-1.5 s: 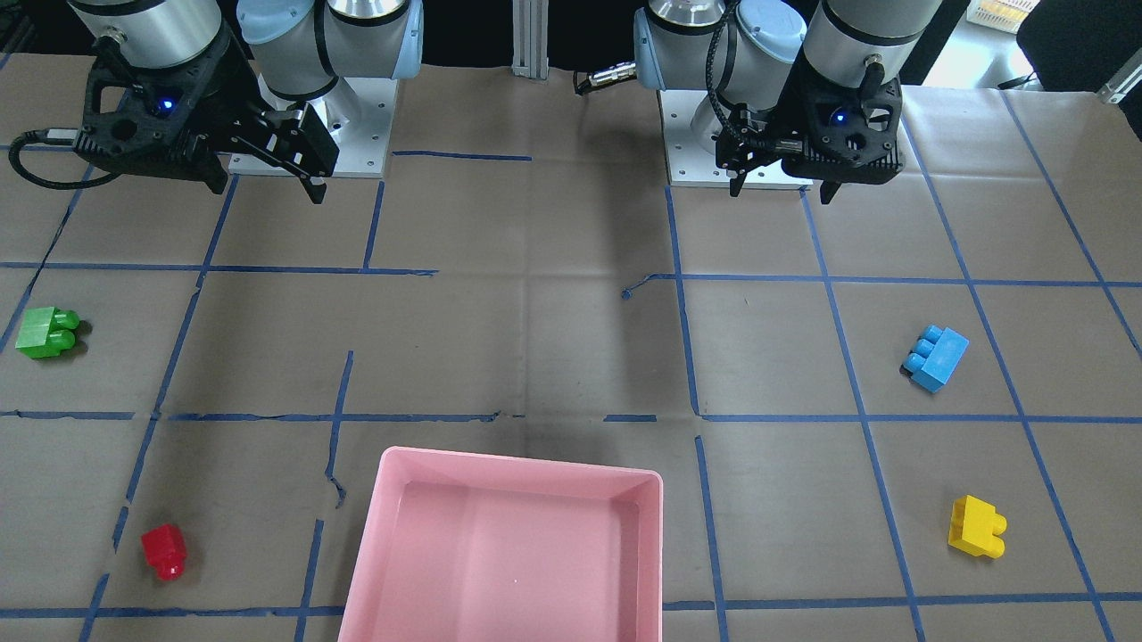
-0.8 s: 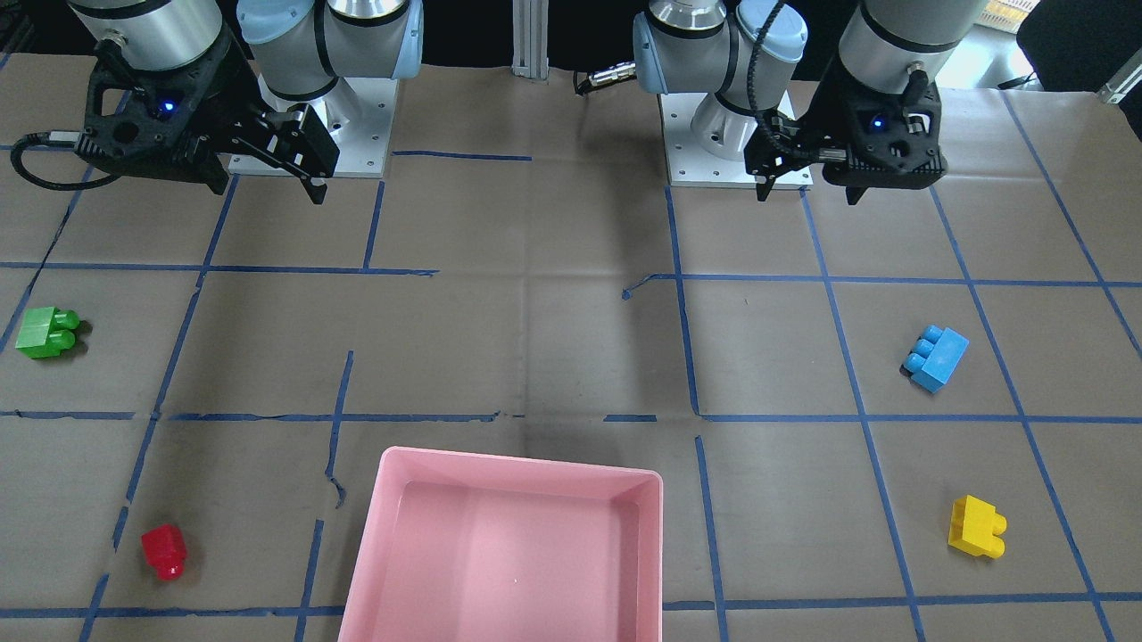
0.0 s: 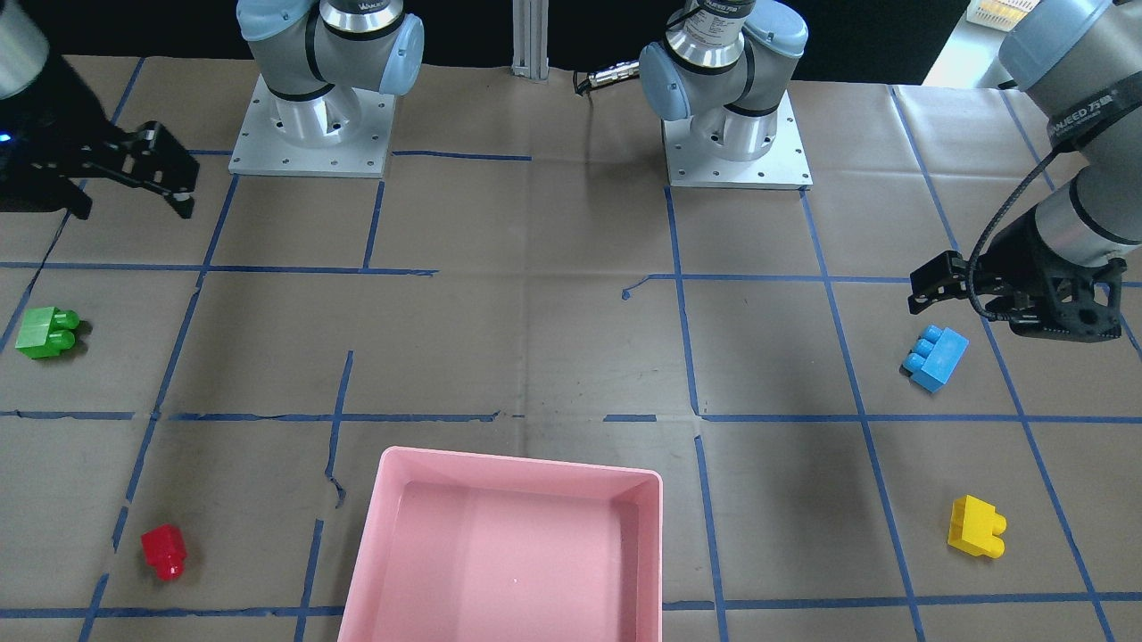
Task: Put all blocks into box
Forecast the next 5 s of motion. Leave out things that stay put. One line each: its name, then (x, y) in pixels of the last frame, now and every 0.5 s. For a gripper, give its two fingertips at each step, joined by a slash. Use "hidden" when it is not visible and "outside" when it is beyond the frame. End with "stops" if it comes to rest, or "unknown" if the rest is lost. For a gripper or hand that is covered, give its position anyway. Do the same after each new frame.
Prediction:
green block: (48, 332) (48, 332) (48, 332) (48, 332) (46, 333) (45, 335) (21, 343) (0, 348) hidden hidden (137, 474)
blue block: (935, 357) (935, 357) (935, 357) (935, 357) (933, 358) (932, 358) (940, 378) (936, 419) (873, 483) (749, 525) (624, 567)
robot's left gripper: (984, 317)/(913, 310) (1011, 358)/(942, 334) (993, 363)/(934, 337) (960, 366)/(908, 337) (948, 363)/(902, 334) (942, 362)/(909, 341) (954, 373)/(918, 351) (957, 420)/(916, 395) (892, 494)/(847, 465) (725, 545)/(681, 511) (614, 570)/(571, 537)
robot's right gripper: (185, 211)/(89, 210) outside outside (33, 307)/outside (66, 323)/(0, 332) (70, 325)/(7, 333) (58, 330)/(16, 335) outside outside (60, 444)/outside (170, 464)/(109, 464)

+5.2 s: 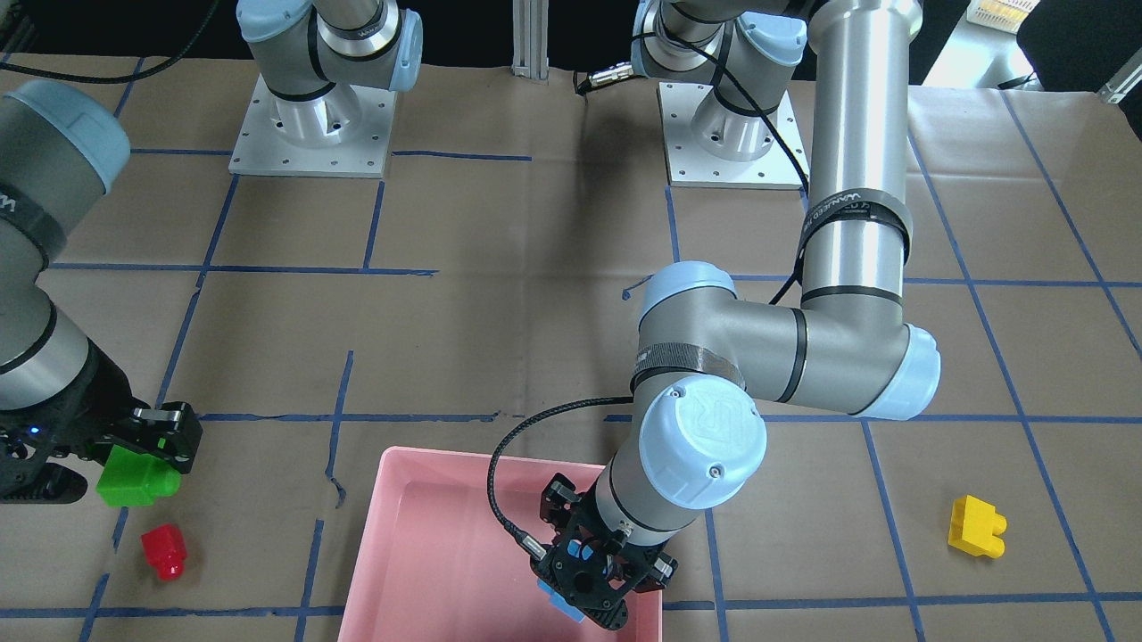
green block: (137, 474) (268, 497) (398, 520) (466, 538) (500, 554) (525, 565) stops
blue block: (569, 585) (577, 589) (584, 594) stops
yellow block: (976, 526) hidden hidden hidden hidden (976, 527) (977, 529) (978, 532) (922, 551) (829, 580) (727, 597)
red block: (164, 551) (164, 551) (164, 551) (164, 551) (164, 551) (164, 551) (164, 551) (164, 551) (153, 560) (135, 575) (121, 588)
robot's left gripper: (608, 571)/(561, 536) (712, 578)/(639, 535) (905, 569)/(824, 548) (985, 541)/(909, 532) (1028, 538)/(954, 521) (1025, 544)/(957, 513) (1007, 542)/(952, 513) (996, 541)/(953, 520) (949, 559)/(899, 538) (831, 590)/(775, 568) (693, 599)/(640, 572)
robot's right gripper: (192, 466)/(131, 465) (266, 490)/(206, 485) (418, 515)/(364, 503) (490, 531)/(433, 518) (459, 542)/(383, 528) (272, 565)/(181, 563) (203, 533)/(117, 561) (198, 540)/(121, 579) (197, 546)/(137, 577) (168, 570)/(137, 584) (132, 600)/(96, 607)

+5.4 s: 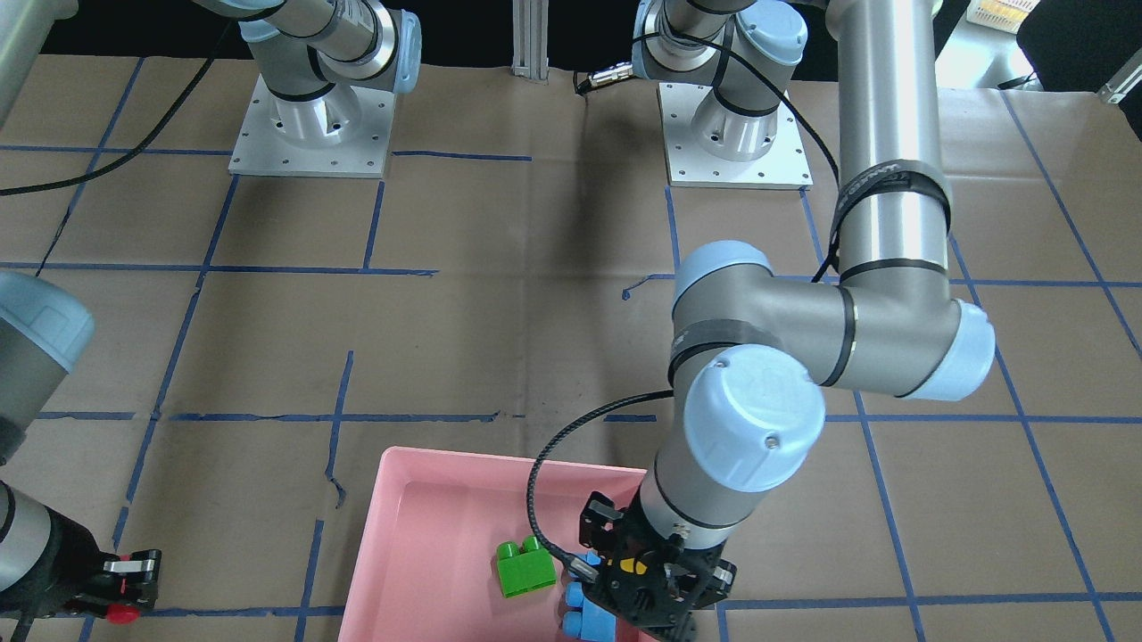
yellow block: (630, 578) (582, 583) (566, 585) stops
red block: (120, 594) (207, 587) hidden hidden hidden (403, 610) stops
robot's left gripper: (630, 582)/(573, 547) (653, 508)/(576, 463) (730, 386)/(650, 349) (781, 286)/(701, 257) (799, 248)/(716, 233) (814, 240)/(728, 232) stops
robot's right gripper: (174, 609)/(137, 612) (279, 600)/(243, 598) (411, 576)/(372, 567) (453, 568)/(373, 550) (457, 566)/(375, 553) (468, 564)/(382, 575) (453, 573)/(363, 593) (341, 464)/(240, 473) (292, 285)/(189, 281) (309, 240)/(214, 232) (312, 237)/(217, 230)

